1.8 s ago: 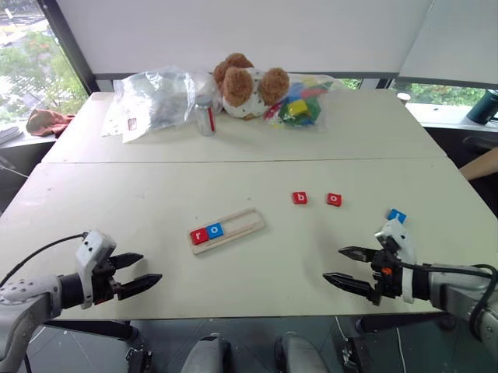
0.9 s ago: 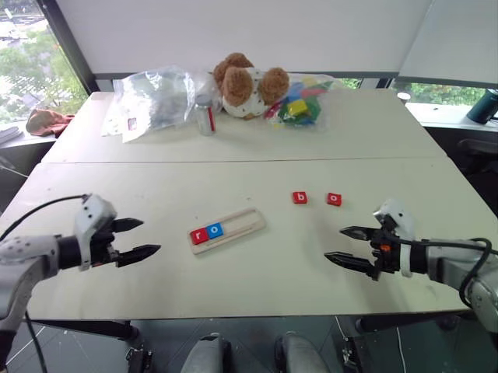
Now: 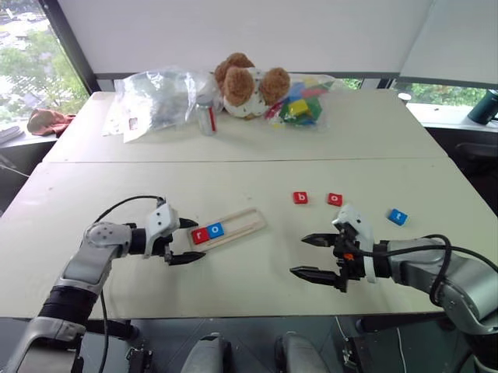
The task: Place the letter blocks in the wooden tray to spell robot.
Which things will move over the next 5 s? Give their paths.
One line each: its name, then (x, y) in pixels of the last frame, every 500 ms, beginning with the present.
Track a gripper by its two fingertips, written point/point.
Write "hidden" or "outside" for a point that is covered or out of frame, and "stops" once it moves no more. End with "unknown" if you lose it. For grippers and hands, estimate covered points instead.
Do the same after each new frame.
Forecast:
wooden tray: (226, 231) (229, 229) (265, 227) (263, 230) stops
red letter r block: (199, 236) (200, 233) (237, 223) (235, 226) stops
blue letter o block: (215, 231) (216, 228) (253, 223) (252, 226) stops
red letter b block: (300, 197) (300, 197) (300, 197) (296, 197) (295, 197) (293, 196) (293, 194) (308, 198) (322, 219) (334, 235) (334, 235)
blue letter t block: (396, 217) (396, 217) hidden hidden (391, 214) (389, 212) (387, 211) (391, 214) hidden hidden (389, 212)
left gripper: (198, 225)/(206, 253) (200, 223)/(206, 249) (238, 212)/(237, 239) (236, 210)/(235, 240) (217, 193)/(222, 224) (206, 180)/(219, 211) (203, 188)/(218, 220) (210, 199)/(221, 233) (222, 206)/(230, 239) (226, 211)/(230, 245) (223, 214)/(223, 249)
right gripper: (301, 239)/(289, 270) (303, 241)/(290, 270) (352, 211)/(330, 230) (345, 196)/(320, 212) (318, 186)/(292, 200) (303, 188)/(275, 199) (302, 193)/(282, 199) (319, 195)/(302, 200) (343, 203)/(321, 208) (364, 195)/(332, 202) (355, 221)/(345, 249)

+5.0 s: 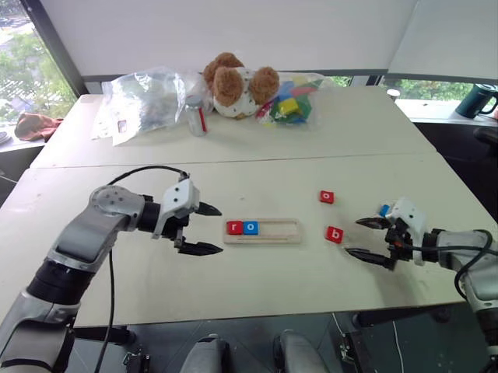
wooden tray: (263, 231) (263, 231) (263, 231) (263, 231) (263, 231) (263, 231) (263, 231) (262, 224) stops
blue letter o block: (251, 228) (251, 228) (251, 228) (251, 228) (251, 228) (250, 228) (248, 228) (248, 221) stops
red letter b block: (334, 235) (336, 235) (299, 219) (276, 220) (268, 227) (265, 228) (263, 227) (262, 220) stops
left gripper: (223, 214)/(223, 249) (217, 218)/(219, 253) (208, 217)/(211, 251) (207, 216)/(211, 250) (209, 213)/(216, 246) (211, 211)/(218, 244) (212, 211)/(219, 243) (214, 211)/(221, 243) (216, 210)/(223, 242) (215, 205)/(223, 237) (221, 204)/(228, 236)
right gripper: (355, 221)/(345, 249) (341, 224)/(333, 247) (301, 210)/(299, 229) (278, 212)/(277, 229) (269, 219)/(269, 235) (266, 219)/(266, 236) (264, 218)/(264, 235) (262, 210)/(261, 237) (260, 200)/(259, 232) (344, 165)/(314, 174) (341, 189)/(311, 195)

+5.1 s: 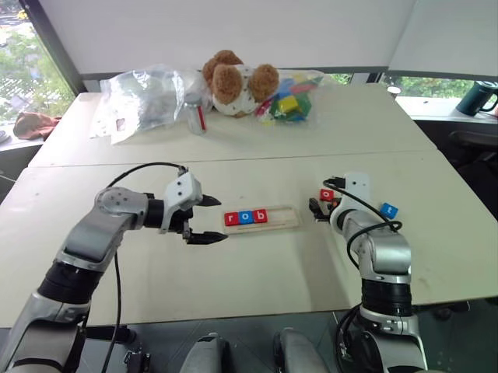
red letter o block: (327, 197) (324, 198) (335, 225) (336, 226) (337, 226) (338, 226) (307, 218) (286, 214) (278, 215) (273, 216) (270, 218)
left gripper: (222, 204)/(229, 236) (223, 207)/(230, 241) (234, 214)/(238, 248) (224, 214)/(229, 247) (213, 214)/(220, 245) (205, 214)/(213, 244) (202, 214)/(211, 244) (203, 215)/(211, 245) (205, 215)/(214, 245) stops
right gripper: (341, 194)/(310, 199) (332, 200)/(317, 204) (342, 227)/(324, 230) (340, 221)/(327, 233) (337, 215)/(329, 237) (335, 216)/(332, 239) (306, 209)/(305, 228) (286, 206)/(287, 222) (278, 206)/(278, 222) (273, 207)/(274, 223) (269, 209)/(271, 226)

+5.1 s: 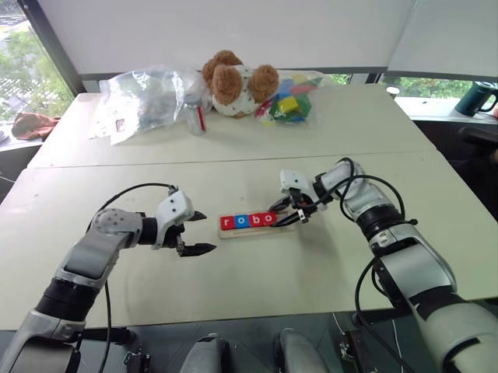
blue letter t block: hidden hidden hidden hidden (392, 213) (386, 210) (385, 210) (372, 208) (323, 215) stops
left gripper: (207, 218)/(217, 246) (208, 217)/(217, 246) (209, 215)/(219, 244) (210, 215)/(219, 244) (221, 213)/(230, 244) (255, 206)/(260, 243) (248, 209)/(255, 244) (239, 203)/(247, 237) (228, 196)/(236, 228) (217, 197)/(224, 229) (205, 195)/(214, 226)
right gripper: (268, 210)/(270, 226) (265, 197)/(269, 226) (267, 201)/(274, 229) (271, 190)/(276, 219) (315, 174)/(306, 197) (399, 199)/(372, 201) (396, 206)/(370, 206) (380, 209)/(360, 209) (331, 215)/(314, 218) (334, 168)/(304, 185) (326, 200)/(324, 230)

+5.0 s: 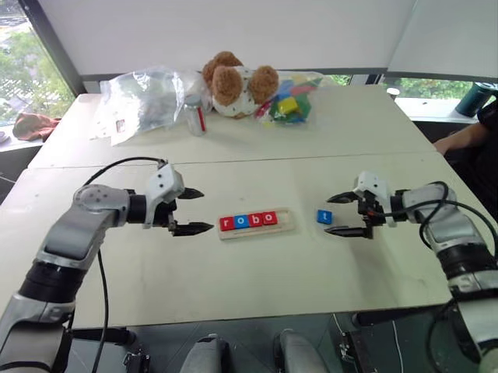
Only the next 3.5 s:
blue letter t block: (324, 217) (324, 219) (293, 211) (289, 211) (284, 214) (285, 215) (287, 217) (289, 218)
left gripper: (205, 195)/(214, 226) (202, 200)/(212, 231) (187, 202)/(197, 232) (195, 205)/(206, 234) (197, 205)/(208, 233) (195, 208)/(207, 237) (192, 215)/(203, 243) (185, 225)/(198, 253)
right gripper: (326, 200)/(324, 230) (324, 212)/(322, 227) (293, 204)/(294, 220) (288, 204)/(290, 219) (283, 206)/(284, 222) (288, 204)/(289, 223) (299, 200)/(298, 225) (315, 209)/(310, 238)

